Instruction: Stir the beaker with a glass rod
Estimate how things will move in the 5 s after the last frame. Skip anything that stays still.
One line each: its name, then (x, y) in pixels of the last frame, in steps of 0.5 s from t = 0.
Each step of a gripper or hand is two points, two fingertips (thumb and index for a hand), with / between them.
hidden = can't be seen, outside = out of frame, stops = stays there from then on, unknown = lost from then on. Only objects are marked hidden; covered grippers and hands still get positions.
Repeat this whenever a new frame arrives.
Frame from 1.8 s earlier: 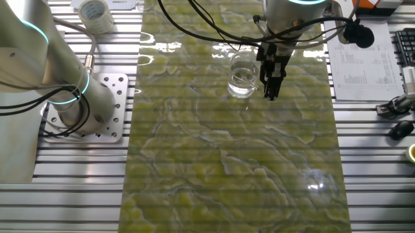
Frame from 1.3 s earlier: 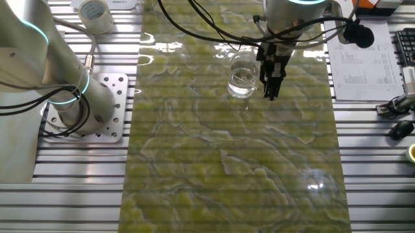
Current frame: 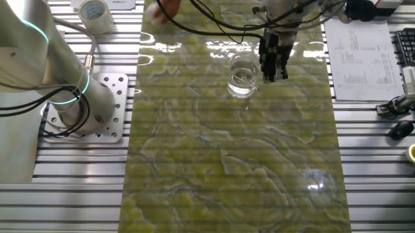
human hand: (154, 17)/(162, 24) outside outside (142, 5)/(152, 5) outside outside outside outside outside outside outside
gripper: (266, 81)/(266, 81) (268, 81)/(268, 81) (270, 80)/(270, 80) (273, 79)/(273, 79) (272, 79)/(272, 79) (273, 79)/(273, 79) (273, 79)/(273, 79) (273, 79)/(273, 79) (273, 78)/(273, 78) (272, 74)/(272, 74) (272, 72)/(272, 72)

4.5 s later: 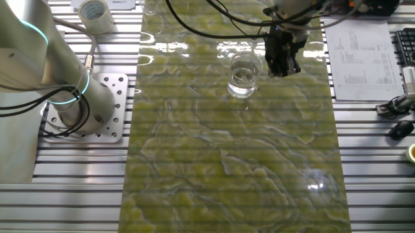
gripper: (272, 75)/(272, 75) (272, 73)/(272, 73) (276, 70)/(276, 70) (279, 72)/(279, 72) (279, 74)/(281, 77) (278, 82)/(284, 88) (273, 86)/(282, 96) (268, 84)/(278, 98) (266, 81)/(275, 96) (261, 82)/(269, 97) (259, 78)/(267, 94)

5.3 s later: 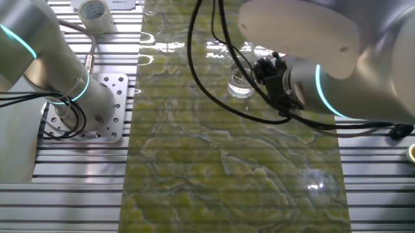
gripper: (255, 79)/(263, 95) (252, 80)/(258, 95) (250, 85)/(253, 93) (250, 84)/(253, 92) (251, 85)/(254, 92) (250, 85)/(253, 92) (251, 86)/(254, 93) (251, 86)/(254, 93) (251, 87)/(253, 92) (252, 88)/(253, 90) (251, 85)/(252, 88)

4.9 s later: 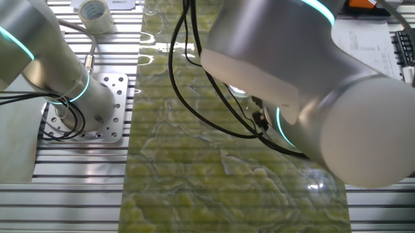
glass rod: hidden hidden (245, 80) (246, 76) (247, 72) (248, 70) (249, 67) (250, 65) (250, 60) (251, 55) (254, 50)
human hand: outside outside outside outside outside outside outside (231, 65)/(261, 79) (229, 69)/(259, 85) (227, 72)/(257, 90) (226, 69)/(255, 88)
gripper: (251, 86)/(252, 88) (251, 85)/(252, 87) (253, 82)/(253, 84) (255, 78)/(256, 80) (255, 70)/(255, 73) (256, 65)/(257, 68) (257, 59)/(257, 62) (256, 53)/(257, 55) (253, 47)/(254, 49) (257, 39)/(258, 42) (258, 35)/(259, 37)

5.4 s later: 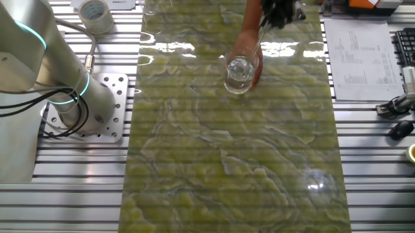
glass beaker with water: (241, 71) (241, 67) (243, 61) (244, 59) (246, 56) (249, 53) (251, 52) (252, 57) (252, 58) (252, 56) (252, 55)
glass rod: (256, 47) (260, 40) (263, 34) (264, 30) (264, 28) (265, 25) stops
human hand: (225, 67)/(253, 86) (226, 63)/(252, 83) (226, 59)/(254, 78) (227, 56)/(254, 76) (230, 54)/(257, 74) (233, 51)/(260, 71) (235, 50)/(262, 69) (236, 55)/(263, 74) stops
gripper: (263, 26)/(264, 28) (266, 21)/(267, 23) (270, 14)/(271, 16) (272, 10)/(273, 12) (273, 8)/(274, 11) (275, 5)/(275, 7) (276, 4)/(277, 6) stops

